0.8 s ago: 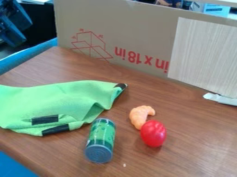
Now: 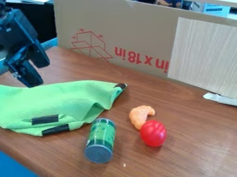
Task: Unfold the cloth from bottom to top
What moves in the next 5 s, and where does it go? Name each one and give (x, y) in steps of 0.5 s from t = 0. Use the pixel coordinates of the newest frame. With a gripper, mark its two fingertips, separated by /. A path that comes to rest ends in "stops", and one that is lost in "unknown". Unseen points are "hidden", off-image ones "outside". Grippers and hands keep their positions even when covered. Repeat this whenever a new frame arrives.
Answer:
green cloth: (52, 105) (52, 105) (52, 105) (52, 105) (52, 105) (52, 105) (52, 105) (53, 102) (55, 99) (56, 98) (54, 102)
black robot gripper: (36, 85)/(44, 65) (43, 103)/(50, 81) (48, 118)/(55, 95) (46, 126)/(54, 103) (47, 133)/(55, 110) (48, 129)/(54, 114) (49, 125)/(53, 119) (50, 114)/(54, 111) (51, 99)/(55, 96) (52, 86)/(56, 83) (53, 96)/(57, 93)

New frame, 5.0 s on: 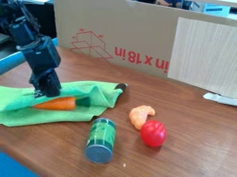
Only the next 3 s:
green cloth: (54, 102) (54, 101) (52, 94) (52, 88) (56, 84) (60, 87) (61, 88)
black robot gripper: (53, 96)/(57, 93) (53, 85)/(56, 82) (53, 68)/(56, 64) (54, 52)/(57, 49) (60, 45)/(63, 42) (69, 53)/(72, 50) (72, 55)/(74, 46)

